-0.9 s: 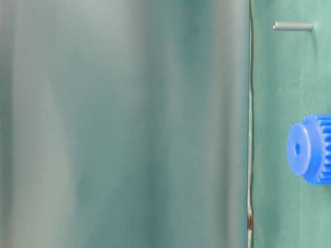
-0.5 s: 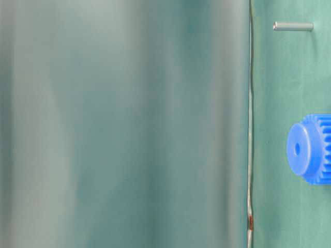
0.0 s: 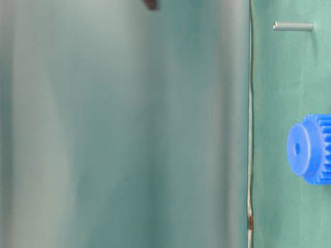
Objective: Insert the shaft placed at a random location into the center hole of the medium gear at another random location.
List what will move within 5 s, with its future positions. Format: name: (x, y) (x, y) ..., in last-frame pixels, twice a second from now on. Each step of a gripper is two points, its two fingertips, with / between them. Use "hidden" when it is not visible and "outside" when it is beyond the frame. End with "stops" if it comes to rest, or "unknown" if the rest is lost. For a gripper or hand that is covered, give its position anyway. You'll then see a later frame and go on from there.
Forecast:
metal shaft: (293, 26) (293, 26) (293, 26) (293, 26) (285, 27) (253, 28) (235, 44) (239, 102) (245, 145) (265, 147) (280, 148)
black robot gripper: (155, 9)/(151, 7) (224, 23)/(214, 19) (280, 35)/(266, 30) (276, 35)/(270, 33) (268, 36)/(264, 34) (236, 37)/(232, 35) (218, 54)/(215, 52) (221, 112)/(218, 109) (225, 155)/(222, 152) (245, 158)/(241, 155) (260, 159)/(256, 157)

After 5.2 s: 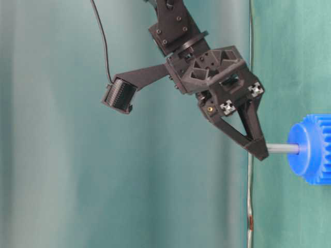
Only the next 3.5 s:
metal shaft: (283, 148) (303, 149) (311, 149) stops
black robot gripper: (263, 160)/(260, 157) (283, 160)/(279, 157) (291, 160)/(286, 158) (292, 160)/(288, 158) (293, 161)/(286, 157) (290, 164)/(272, 153) (244, 147)/(232, 137) (224, 127)/(215, 119)

